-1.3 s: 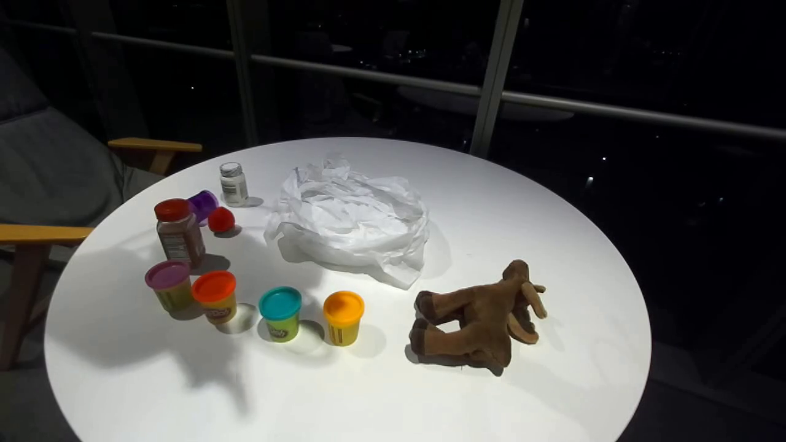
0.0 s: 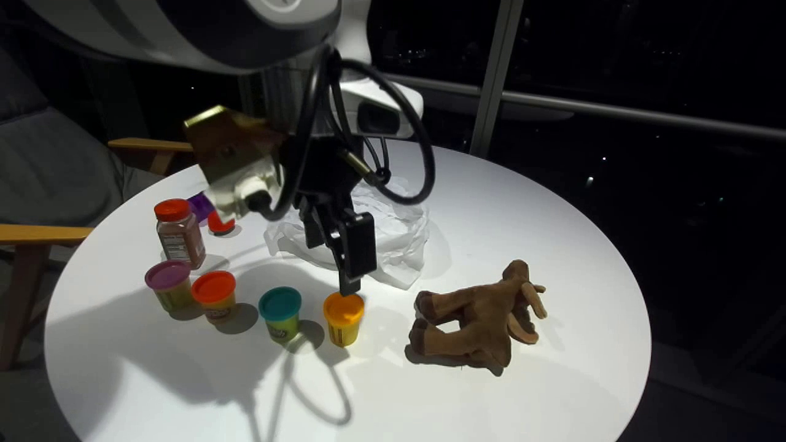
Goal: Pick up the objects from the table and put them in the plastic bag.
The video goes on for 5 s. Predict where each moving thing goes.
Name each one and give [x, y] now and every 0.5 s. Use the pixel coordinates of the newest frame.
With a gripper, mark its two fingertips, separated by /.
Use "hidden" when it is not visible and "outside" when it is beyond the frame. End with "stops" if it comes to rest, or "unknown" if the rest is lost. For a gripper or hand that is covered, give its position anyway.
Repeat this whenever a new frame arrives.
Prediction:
yellow Play-Doh tub with yellow-orange lid: [344, 318] [347, 318] [350, 319] [357, 296] [366, 195] [370, 178] [390, 220] [397, 230] stops
gripper: [351, 290]/[317, 248] [363, 335]/[334, 291] [355, 337]/[333, 302] [370, 318]/[354, 293] [382, 172]/[363, 159] [378, 182]/[361, 173] [401, 227]/[385, 218] [425, 226]/[398, 212] [417, 191]/[381, 174] [357, 237]/[326, 206] [300, 275]/[269, 237]

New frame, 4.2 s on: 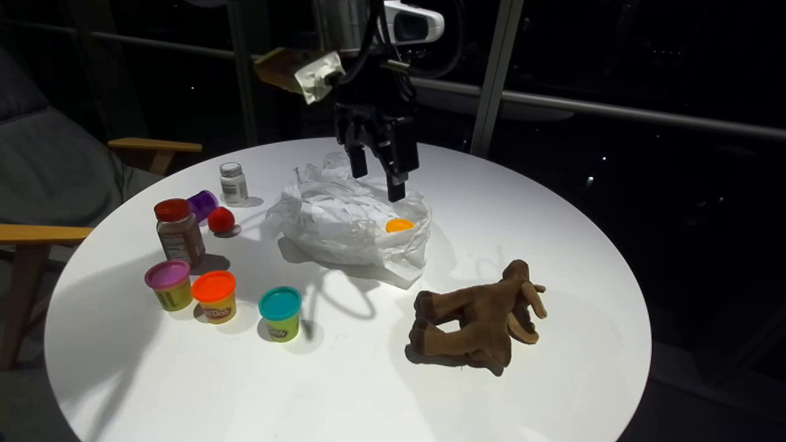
Play-Doh tub with teal lid: [281, 313] [281, 313] [281, 313] [281, 313] [281, 315] [292, 296] [323, 214] [335, 190] [335, 220] [346, 230] [361, 232]
gripper: [398, 199]/[362, 178] [325, 262]/[295, 225] [300, 284]/[268, 247] [299, 313]/[266, 276] [289, 337]/[261, 301] [297, 320]/[281, 299] [336, 221]/[319, 208] [345, 192]/[329, 181] [342, 239]/[328, 227] [346, 232]/[334, 219] [380, 242]/[362, 223]

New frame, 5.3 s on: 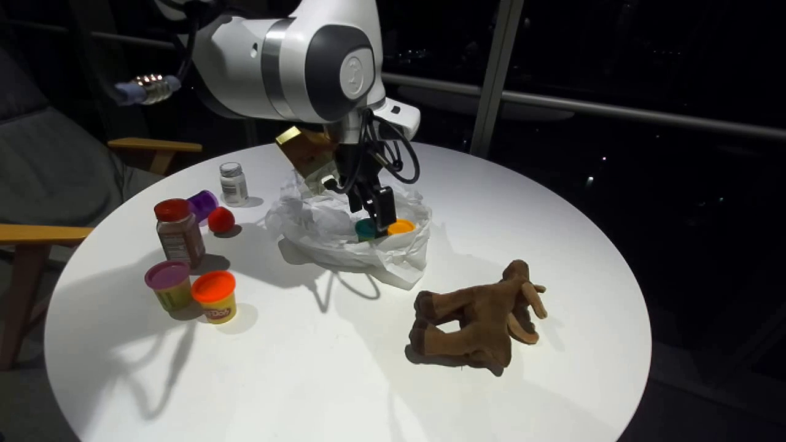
Play-Doh tub with red-orange lid: [215, 297] [215, 297] [215, 297] [215, 297] [215, 297] [215, 297] [223, 287] [246, 256] [282, 174] [313, 187] [321, 205]
gripper: [381, 238]/[357, 213] [353, 200]/[327, 177] [272, 223]/[249, 194] [233, 272]/[220, 231] [237, 306]/[231, 261] [216, 318]/[216, 273] [213, 314]/[215, 283] [247, 271]/[244, 250] [286, 179]/[278, 165] [318, 199]/[309, 186] [324, 241]/[315, 227]

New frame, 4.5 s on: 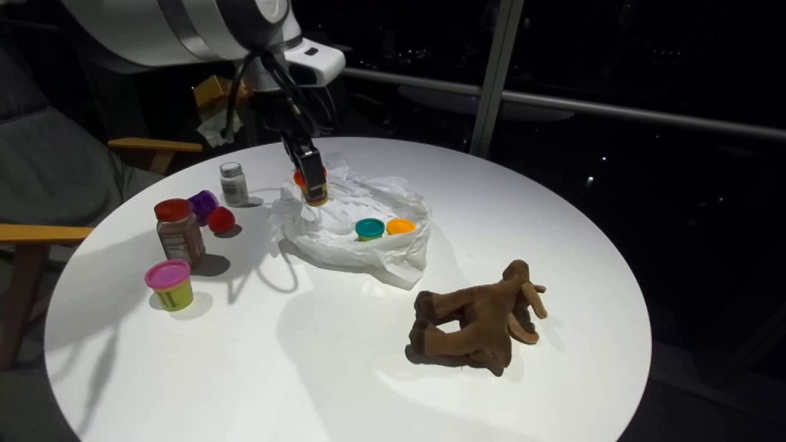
Play-Doh tub with red-orange lid: [312, 185] [321, 204] [329, 222] stops
Play-Doh tub with magenta lid: [171, 285] [171, 285] [171, 285] [171, 285] [171, 285] [171, 285] [171, 285] [171, 285] [172, 285] [183, 281] [226, 195]
gripper: [317, 197]/[308, 183] [323, 239]/[315, 225] [333, 226]/[321, 206] [331, 187]/[308, 162] [254, 203]/[223, 183] [139, 259]/[88, 244] [140, 264]/[82, 252] [174, 280]/[119, 269] [199, 281]/[150, 270] [202, 280]/[173, 273] [242, 187]/[216, 183]

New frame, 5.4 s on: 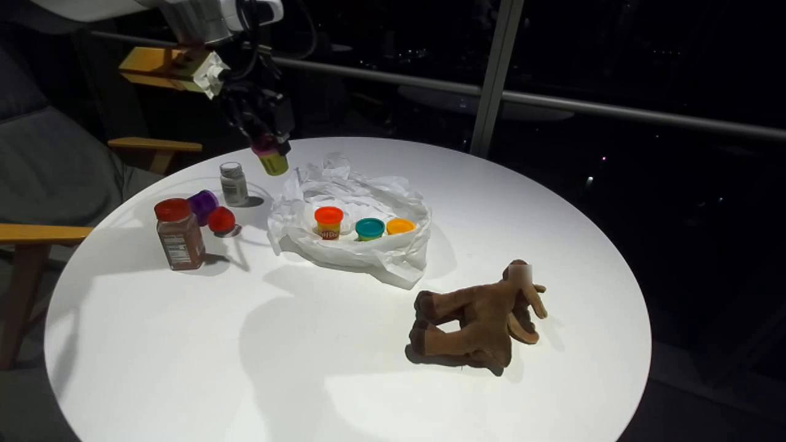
Play-Doh tub with magenta lid: [270, 155] [292, 181] [301, 209] stops
spice jar with red cap: [179, 235] [179, 235] [179, 235] [179, 235] [179, 235] [179, 235] [181, 235] [182, 235] [193, 225] [231, 189] [269, 153]
gripper: [284, 152]/[262, 147] [306, 178]/[286, 173] [314, 208]/[296, 203] [318, 204]/[291, 196] [314, 169]/[283, 161] [231, 181]/[192, 177] [197, 216]/[147, 214] [213, 214]/[159, 211] [207, 224]/[166, 220] [205, 219]/[175, 217] [261, 159]/[235, 156]

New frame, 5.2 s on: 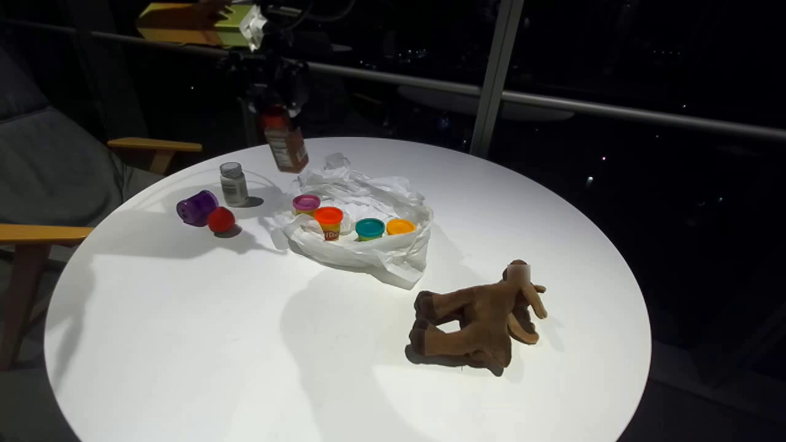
spice jar with red cap: [284, 139] [371, 119] [395, 161] [383, 175] [383, 183] [384, 190] [384, 196] stops
gripper: [293, 128]/[269, 125] [383, 107]/[361, 105] [406, 151]/[386, 147] [391, 164]/[371, 159] [386, 194]/[368, 188] [394, 187]/[374, 181] [408, 136]/[371, 129] [329, 129]/[296, 123] [265, 141]/[234, 132] [250, 150]/[220, 139] [235, 178]/[205, 167]

